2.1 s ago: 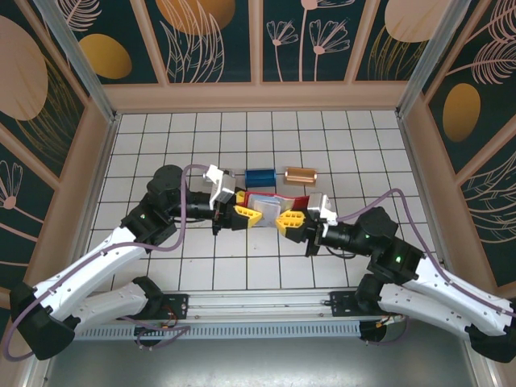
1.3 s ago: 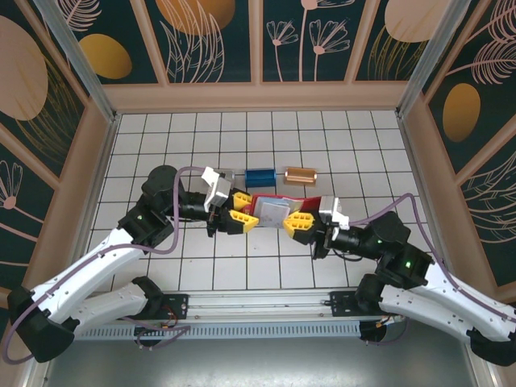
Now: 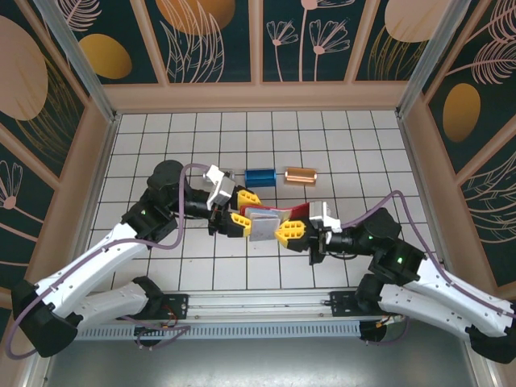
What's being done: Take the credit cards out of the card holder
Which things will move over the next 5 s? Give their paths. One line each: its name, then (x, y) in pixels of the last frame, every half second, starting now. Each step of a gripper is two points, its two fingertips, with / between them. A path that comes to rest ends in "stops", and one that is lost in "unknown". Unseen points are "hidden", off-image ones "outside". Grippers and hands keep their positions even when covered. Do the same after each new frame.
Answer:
pale pink patterned card: (264, 228) (264, 224) (265, 221) (269, 221) (274, 221) (275, 223) (270, 229) (267, 224) stops
robot's left gripper: (263, 209)/(259, 225) (261, 216)/(261, 218) (262, 211)/(262, 212) (262, 210)/(262, 212) (261, 213)/(261, 215) stops
robot's right gripper: (274, 232)/(274, 232) (273, 234)/(273, 226) (270, 230)/(271, 224) (276, 225)/(276, 225) (281, 224)/(281, 223) (282, 224)/(283, 222) (286, 224)/(286, 221) (278, 229)/(279, 222) (276, 231)/(278, 220) (275, 232)/(276, 224) (275, 227)/(275, 227)

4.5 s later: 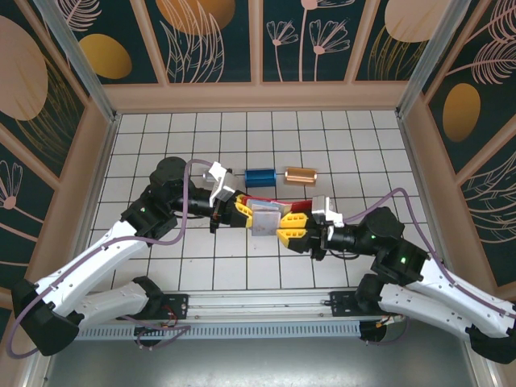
pale pink patterned card: (265, 223) (265, 226) (268, 227) (272, 228) (275, 228) (274, 228) (274, 228) (276, 228) (282, 227) (279, 226) (275, 224)
robot's right gripper: (275, 231)/(276, 224) (275, 227)/(275, 227) (281, 228)/(281, 228) (284, 228)/(284, 228) (286, 229)/(286, 229) (288, 230)/(288, 229) (288, 232)/(289, 225) (281, 229)/(286, 213) (282, 230)/(288, 210) (282, 230)/(289, 211) (280, 226)/(283, 217)

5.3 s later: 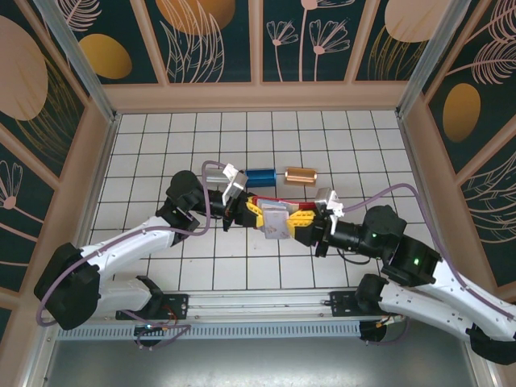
pale pink patterned card: (277, 225) (275, 226) (275, 227) (276, 227) (277, 226) (278, 226) (279, 222) (282, 223) (282, 223) (285, 222) (296, 220)
robot's left gripper: (272, 214)/(271, 215) (272, 215)/(272, 216) (271, 217)/(271, 218) (269, 221)/(268, 222) (268, 221)/(268, 222) (270, 215)/(270, 217) (272, 211)/(272, 212) (268, 209)/(267, 211) (267, 210)/(267, 212) (267, 211)/(267, 212) (262, 203)/(262, 205)
robot's right gripper: (285, 222)/(286, 219) (280, 226)/(281, 222) (282, 225)/(282, 225) (287, 226)/(287, 226) (287, 233)/(288, 230) (281, 236)/(284, 223) (274, 234)/(279, 220) (285, 235)/(287, 227) (285, 228)/(287, 222) (289, 221)/(289, 221) (300, 220)/(300, 220)

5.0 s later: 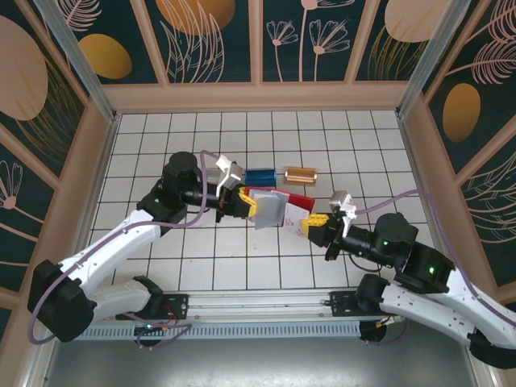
red card holder: (278, 208) (245, 178) (223, 161) (223, 161) (229, 163) (231, 163) (231, 164) (232, 165) (233, 166) (239, 171) (228, 161)
pale pink patterned card: (296, 220) (302, 190) (306, 169) (306, 163) (305, 165) (303, 169) (302, 171) (302, 172) (302, 171) (302, 171) hidden
robot's left gripper: (262, 203)/(262, 204) (232, 178)/(233, 179) (208, 165)/(209, 165) (211, 165)/(212, 166) (219, 167)/(220, 168) (220, 167)/(220, 167) (220, 170)/(221, 170) (220, 170)/(221, 170) (219, 170)/(220, 170) (227, 176)/(228, 176) (222, 155)/(223, 155)
robot's right gripper: (300, 220)/(300, 220) (302, 196)/(302, 196) (308, 168)/(308, 167) (309, 161)/(309, 161) (306, 160)/(306, 160) (303, 165)/(303, 165) (301, 172)/(302, 170) (303, 169)/(304, 163) (308, 160)/(310, 152) (306, 130)/(312, 123) (284, 156)/(289, 150)

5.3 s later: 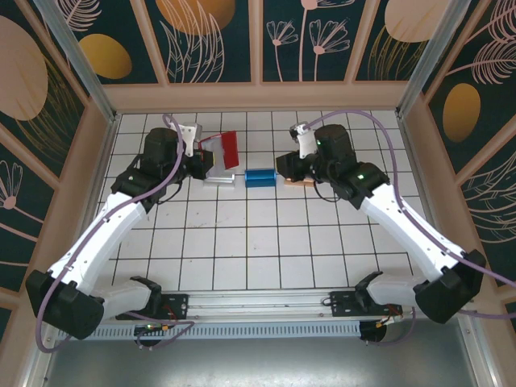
red card holder: (218, 152) (225, 163) (228, 164) (232, 166) (234, 165) (235, 164) (237, 164) (246, 167) (250, 172) stops
pale pink patterned card: hidden hidden hidden hidden hidden hidden (230, 166) (235, 171) (238, 177) stops
robot's left gripper: (209, 155)/(211, 155) (221, 165)/(222, 165) (219, 164)/(220, 164) (224, 164)/(226, 164) (225, 164)/(226, 164) (226, 164)/(227, 164) (226, 164)/(227, 164) (234, 165)/(235, 165) (235, 174)/(236, 175) stops
robot's right gripper: (275, 159)/(280, 156) (224, 178)/(239, 171) (221, 172)/(239, 165) (230, 181)/(247, 172) (249, 172)/(268, 165) (227, 185)/(249, 172) (254, 166)/(281, 159) (281, 163)/(298, 154) (250, 188)/(254, 178) (246, 182)/(252, 172) (245, 184)/(250, 175)

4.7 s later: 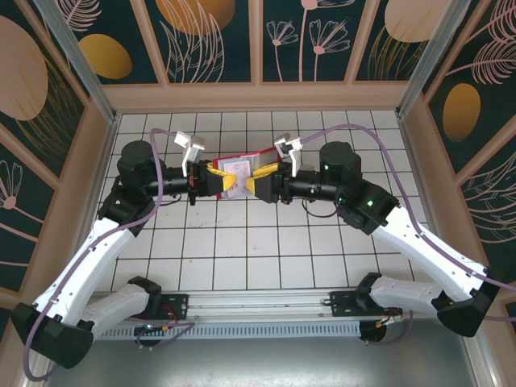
red card holder: (249, 173) (249, 174) (249, 175) (249, 176) (247, 178) (244, 181) (245, 186) (248, 186) (247, 184) (247, 180) (247, 179)
pale pink patterned card: (237, 178) (237, 180) (237, 181) (237, 182) (237, 182) (237, 183) (239, 189) (242, 190) (242, 187) stops
robot's right gripper: (246, 182)/(252, 172) (245, 186)/(250, 176) (245, 188)/(249, 179) (244, 189)/(248, 180) (240, 190)/(243, 183) (241, 187)/(242, 185) (248, 190)/(248, 190) (251, 194)/(252, 190) (250, 195)/(252, 187) (250, 191)/(253, 182) (252, 189)/(255, 181)

